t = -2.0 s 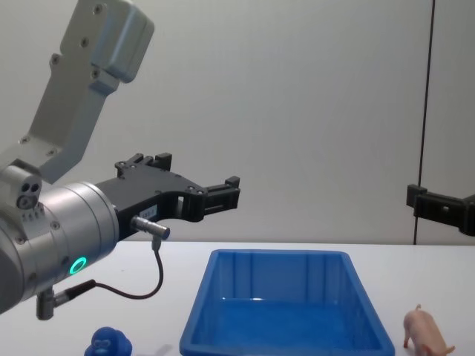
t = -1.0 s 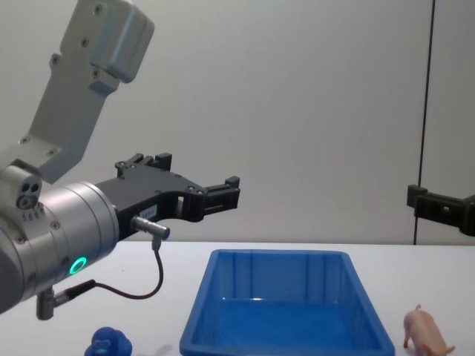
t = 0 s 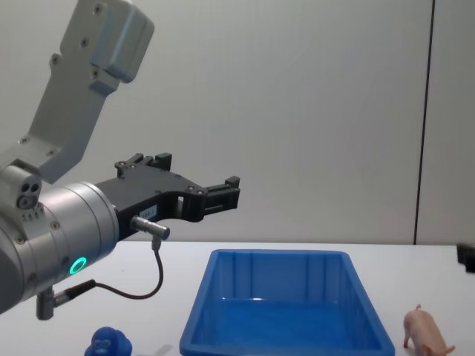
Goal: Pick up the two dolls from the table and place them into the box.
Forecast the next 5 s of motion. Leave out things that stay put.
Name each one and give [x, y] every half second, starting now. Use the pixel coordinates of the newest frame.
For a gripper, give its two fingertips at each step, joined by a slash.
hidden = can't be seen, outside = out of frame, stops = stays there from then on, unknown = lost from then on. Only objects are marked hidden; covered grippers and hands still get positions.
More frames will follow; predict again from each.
brown toy lion: hidden hidden hidden hidden [474, 288] [474, 237] [407, 208] [327, 244] [296, 291] [290, 336] [292, 337]
robot's right gripper: [459, 253]/outside [474, 307]/outside [474, 342]/outside outside outside [463, 254]/outside [388, 216]/[413, 210] [307, 256]/[333, 246] [271, 278]/[303, 265] [249, 279]/[307, 257] [291, 254]/[350, 236]

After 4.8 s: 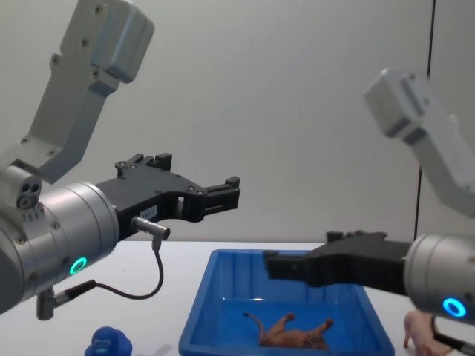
brown toy lion: [292, 337] [292, 337] [292, 337] [292, 337] [292, 337] [292, 337] [292, 337] [292, 337] [292, 337] [286, 338] [282, 341]
pink toy pig: [426, 334] [426, 334] [426, 334] [426, 334] [426, 334] [427, 333] [422, 288] [416, 232] [364, 206] [325, 289] [307, 308]
robot's right gripper: [266, 264]/[326, 243] [332, 252]/[392, 236] [385, 276]/[445, 260] [402, 320]/[462, 302] [400, 352]/[458, 332] [412, 355]/[447, 344] [427, 330]/[449, 324] [418, 253]/[440, 248] [361, 214]/[383, 210] [308, 242]/[334, 236] [293, 234]/[344, 222]

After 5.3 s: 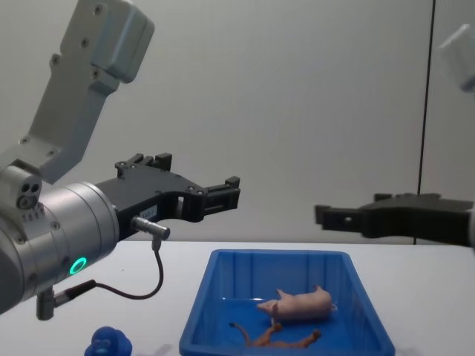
blue toy gorilla: [108, 347] [108, 347] [108, 347] [108, 347] [108, 347] [108, 347] [108, 347] [108, 346] [108, 345] [152, 300] [195, 255]
robot's left gripper: [165, 158]/[228, 180] [165, 158]/[228, 180] [153, 169]/[215, 196] [75, 214]/[140, 245] [53, 253]/[116, 281] [67, 281]/[123, 305] [75, 302]/[127, 325] [87, 321]/[131, 343] [102, 334]/[128, 348] [105, 291]/[125, 304] [162, 229]/[178, 239]
robot's right gripper: [316, 218]/[371, 204] [363, 215]/[416, 200] [379, 216]/[432, 201] [384, 216]/[437, 200] stops

